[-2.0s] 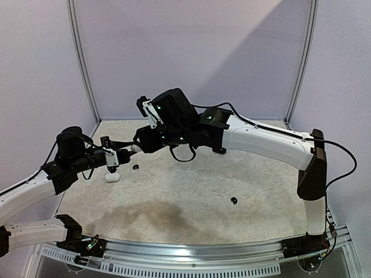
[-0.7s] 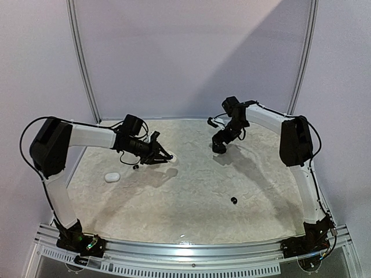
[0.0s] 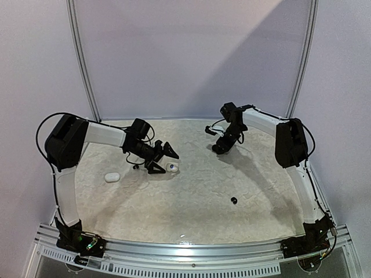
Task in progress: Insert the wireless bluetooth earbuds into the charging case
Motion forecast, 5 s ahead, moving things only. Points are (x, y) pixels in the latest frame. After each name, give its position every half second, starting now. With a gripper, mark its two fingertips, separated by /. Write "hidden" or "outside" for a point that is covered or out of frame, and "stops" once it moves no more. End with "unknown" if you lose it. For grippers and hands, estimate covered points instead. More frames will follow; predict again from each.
black oval charging case: (218, 149) (217, 140) hidden (135, 116) (136, 116) (140, 120) (144, 126) (143, 127) (144, 124) stops
robot's left gripper: (164, 171)/(177, 157) (152, 144)/(166, 137) (140, 111)/(145, 117) (138, 109)/(139, 114) (139, 110)/(140, 112) (136, 118)/(136, 123) (136, 124)/(136, 130) (136, 126)/(136, 131) (138, 125)/(137, 143) (138, 121)/(137, 132) (140, 122)/(138, 132)
robot's right gripper: (219, 152)/(222, 148) (216, 145)/(220, 140) (166, 104)/(171, 91) (147, 118)/(149, 105) (147, 118)/(149, 104) (152, 127)/(161, 99) (149, 132)/(151, 120) (147, 135)/(148, 130) (149, 131)/(150, 126) stops

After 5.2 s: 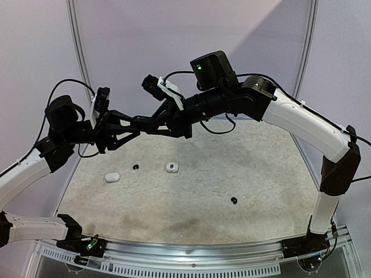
black oval charging case: (142, 123) (143, 125) (146, 131) stops
robot's left gripper: (140, 123)/(139, 132) (140, 123)/(139, 129) (141, 133)/(140, 140) (140, 130)/(140, 136) (142, 134)/(142, 139) (143, 136)/(143, 141) stops
robot's right gripper: (147, 131)/(148, 125) (146, 132)/(149, 120) (145, 126)/(149, 114) (146, 124)/(151, 113) (148, 127)/(153, 118) (143, 121)/(149, 112) (222, 145)/(229, 144) (236, 189)/(241, 189) (236, 198)/(241, 197) (232, 199)/(236, 199) (232, 199)/(233, 199)

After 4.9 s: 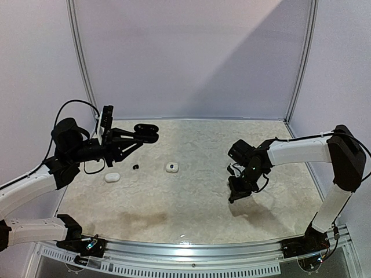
black oval charging case: (146, 133) (147, 134) (148, 140) (148, 141) (148, 142) (148, 143) (148, 144) (148, 139) (141, 127) (106, 113) (104, 115)
black earbud: (231, 200) (223, 194) (190, 148) hidden hidden hidden hidden hidden hidden hidden hidden
robot's left gripper: (141, 137)/(142, 141) (141, 137)/(142, 142) (143, 142)/(142, 148) (143, 144)/(142, 150) (143, 144)/(142, 151) (143, 145)/(142, 151) (144, 145)/(142, 152) (143, 141)/(142, 147) (139, 133)/(139, 137) (107, 118)/(111, 119) (100, 120)/(103, 120)
robot's right gripper: (232, 199)/(233, 199) (226, 197)/(227, 197) (192, 147)/(192, 147) (155, 125)/(156, 124) (154, 144)/(154, 143) (154, 145)/(154, 144) (155, 148)/(155, 142) (152, 149)/(153, 136) (154, 127)/(160, 106) (134, 137)/(152, 122) (126, 164)/(142, 156)

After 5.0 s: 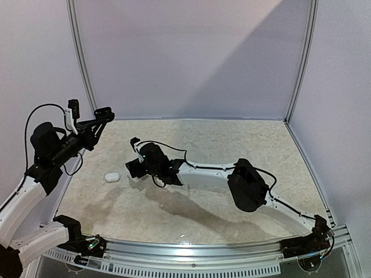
black oval charging case: (104, 115) (106, 118) (107, 120) (107, 120) (107, 120) (108, 120) (109, 119) (110, 120) (110, 120) (112, 120) (114, 121)
robot's left gripper: (101, 120)/(104, 121) (103, 122)/(107, 123) (104, 124)/(107, 125) (104, 125)/(107, 125) (103, 125)/(107, 125) (104, 125)/(107, 125) (105, 125)/(109, 125) (107, 125)/(110, 126) (107, 125)/(110, 126) (107, 125)/(111, 126) (111, 126)/(113, 127)
robot's right gripper: (126, 165)/(142, 157) (130, 166)/(141, 160) (132, 170)/(139, 165) (134, 167)/(137, 165) (133, 169)/(135, 167) (142, 183)/(144, 181) (167, 199)/(169, 197) (183, 209)/(184, 207) (186, 217)/(191, 210) (178, 194)/(183, 187) (184, 207)/(186, 202)

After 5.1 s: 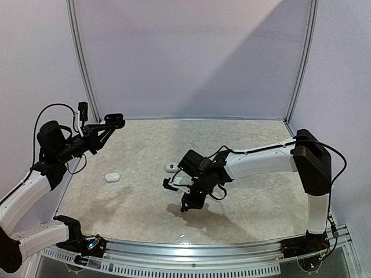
black oval charging case: (115, 121) (115, 121) (115, 121) (115, 121) (115, 122) (117, 125) (123, 132) (132, 143) (133, 145) stops
black earbud: (184, 210) (184, 210) (184, 210) (184, 210) (185, 211) (183, 205) (172, 171) (137, 127) hidden hidden hidden
robot's left gripper: (111, 126)/(114, 127) (111, 126)/(114, 127) (111, 126)/(114, 127) (111, 126)/(114, 127) (111, 126)/(114, 128) (112, 127)/(115, 129) (119, 136)/(120, 140) (129, 147)/(128, 153) stops
robot's right gripper: (184, 208)/(186, 203) (183, 210)/(186, 204) (181, 203)/(184, 197) (183, 208)/(185, 203) (183, 211)/(184, 209) (184, 212)/(184, 211) (170, 170)/(170, 169) (134, 118)/(134, 118) (123, 142)/(123, 142) (125, 145)/(125, 145) (125, 149)/(125, 147)

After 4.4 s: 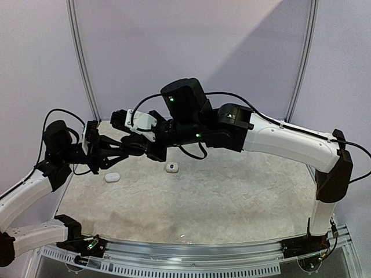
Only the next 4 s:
black oval charging case: (133, 145) (134, 146) (134, 147) (134, 149) (132, 152) (137, 155) (142, 158) (145, 160) (145, 162)
robot's left gripper: (128, 148)/(127, 155) (129, 148)/(128, 155) (129, 150)/(128, 156) (130, 152)/(129, 159) (128, 149)/(128, 156) (132, 144)/(134, 146) (137, 146)/(140, 144) (135, 166)/(146, 155) (114, 150)/(130, 143)
robot's right gripper: (125, 145)/(125, 144) (125, 147)/(125, 146) (125, 152)/(126, 144) (124, 131)/(128, 119) (127, 143)/(134, 133) (174, 131)/(186, 125) (216, 146)/(235, 146) (217, 148)/(237, 149) (257, 135)/(276, 144)

